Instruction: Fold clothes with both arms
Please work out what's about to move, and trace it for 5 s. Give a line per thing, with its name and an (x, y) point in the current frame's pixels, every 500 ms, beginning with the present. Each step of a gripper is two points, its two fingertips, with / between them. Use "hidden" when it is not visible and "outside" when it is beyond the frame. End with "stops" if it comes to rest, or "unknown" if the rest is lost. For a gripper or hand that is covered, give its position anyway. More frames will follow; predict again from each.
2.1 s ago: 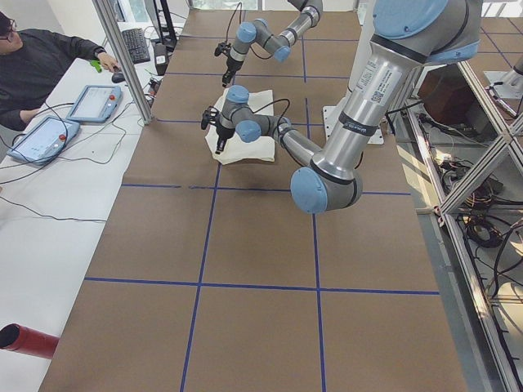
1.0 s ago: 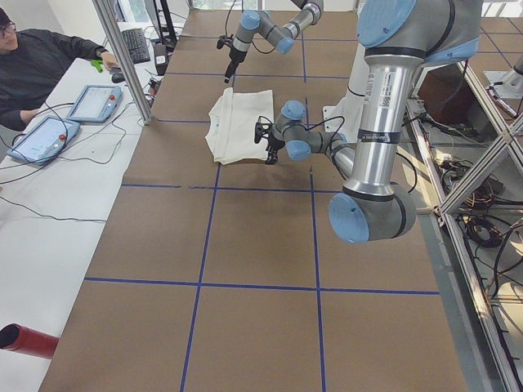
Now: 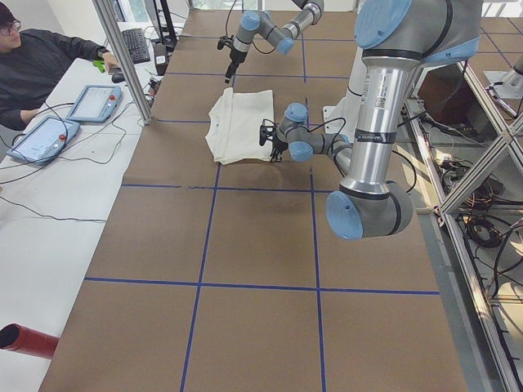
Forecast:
cream shirt: (242, 127) (239, 130) (235, 133) (232, 135) (217, 144) (214, 146) (213, 147) (212, 148) (212, 148) (212, 148) (218, 142)
robot's left gripper: (272, 163)/(272, 156) (272, 159)/(272, 159) (266, 160)/(266, 159) (227, 174)/(227, 174) (176, 175)/(176, 175) (165, 174)/(167, 170) (170, 175)/(179, 160) stops
robot's right gripper: (227, 83)/(232, 75) (227, 84)/(233, 75) (227, 84)/(233, 75) (227, 84)/(233, 75) (227, 84)/(232, 75) (227, 87)/(232, 79) (215, 106)/(222, 98) (219, 118)/(224, 112) (223, 120)/(226, 116) stops

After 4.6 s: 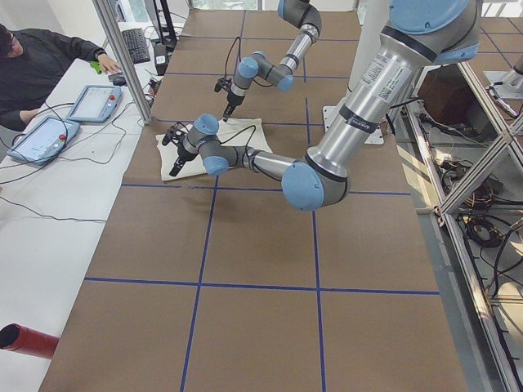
cream shirt: (212, 148) (219, 141) (225, 134) (231, 128) (234, 125) stops
robot's left gripper: (172, 175)/(181, 160) (173, 176)/(182, 161) (174, 176)/(182, 161) (174, 174)/(183, 159) (177, 172)/(186, 157) (189, 173)/(198, 157) (201, 177)/(211, 161) stops
robot's right gripper: (225, 122)/(228, 118) (227, 121)/(228, 120) (231, 116)/(231, 115) (249, 104)/(249, 104) (256, 99)/(256, 99) (260, 101)/(261, 96) (274, 109)/(273, 97) (282, 113)/(277, 104) (284, 113)/(280, 107) (286, 113)/(281, 107) (284, 111)/(283, 110)

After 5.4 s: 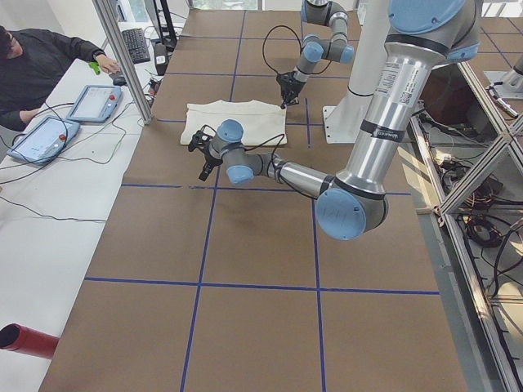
robot's left gripper: (202, 178)/(212, 161) (202, 178)/(211, 161) (202, 178)/(211, 161) (202, 178)/(212, 162) (202, 178)/(212, 162) (202, 178)/(212, 162) (202, 178)/(212, 162) (203, 179)/(212, 162) (203, 178)/(212, 162) (205, 172)/(213, 155) (231, 147)/(235, 128)
robot's right gripper: (283, 109)/(282, 108) (284, 98)/(284, 98) (288, 97)/(288, 97) (286, 99)/(285, 93) (280, 101)/(276, 89) (282, 104)/(277, 92) (280, 103)/(275, 91) (275, 98)/(270, 85) (268, 94)/(264, 81) (257, 96)/(255, 85) (257, 93)/(259, 87)

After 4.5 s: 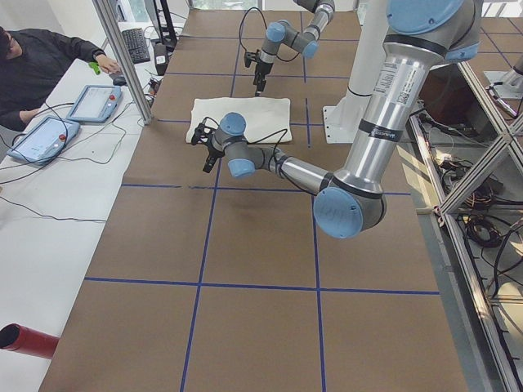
robot's left gripper: (206, 170)/(214, 153) (235, 144)/(238, 125) (269, 134)/(265, 116) (285, 135)/(280, 122) (288, 141)/(282, 129) (288, 143)/(283, 130) (290, 143)/(285, 131) (290, 142)/(286, 131) (289, 140)/(286, 132) (288, 140)/(286, 133) (287, 137)/(287, 137)
robot's right gripper: (257, 96)/(255, 86) (257, 92)/(259, 87) (256, 86)/(263, 85) (256, 86)/(263, 84) (256, 86)/(263, 85) (256, 87)/(263, 85) (257, 87)/(263, 85) (257, 87)/(264, 86) (257, 87)/(264, 86) (258, 88)/(264, 86) (260, 90)/(267, 89)

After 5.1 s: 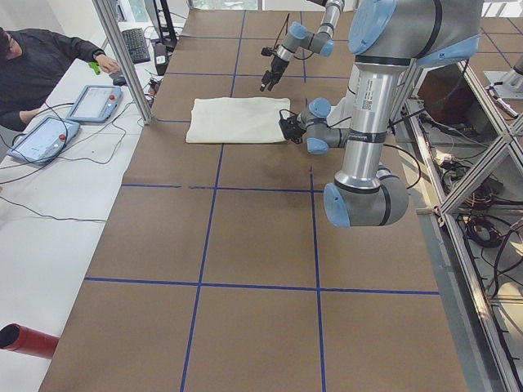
cream shirt: (240, 120) (240, 120) (240, 120) (239, 120) (239, 120) (239, 120) (239, 120) (241, 118) (255, 115) (259, 118) (262, 120)
robot's left gripper: (287, 137)/(287, 136) (287, 136)/(287, 136) (287, 136)/(287, 136) (287, 136)/(287, 135) (287, 135)/(287, 135) (287, 135)/(287, 135) (287, 135)/(287, 134) (288, 130)/(288, 130) (297, 107)/(297, 107) (306, 98)/(305, 98) (285, 104)/(285, 103)
robot's right gripper: (262, 92)/(269, 91) (277, 97)/(284, 95) (283, 105)/(290, 102) (280, 107)/(287, 104) (279, 108)/(286, 105) (275, 109)/(283, 106) (275, 108)/(277, 108) (276, 104)/(276, 104) (290, 86)/(290, 86) (298, 75)/(298, 75) (281, 83)/(281, 83)

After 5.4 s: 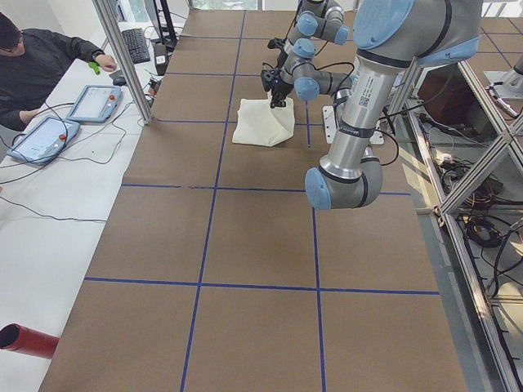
robot's left gripper: (271, 108)/(271, 107) (259, 115)/(259, 115) (252, 121)/(252, 121) (247, 124)/(247, 124) (242, 126)/(242, 126) (240, 128)/(240, 126) (238, 130)/(239, 118) stops
robot's right gripper: (270, 87)/(270, 87) (262, 95)/(262, 95) (259, 97)/(260, 97) (252, 102)/(253, 102) (249, 103)/(249, 103) (245, 103)/(247, 102) (245, 104)/(251, 96) (260, 114)/(262, 103) (257, 116)/(258, 104) (237, 105)/(239, 92) (221, 96)/(224, 85)

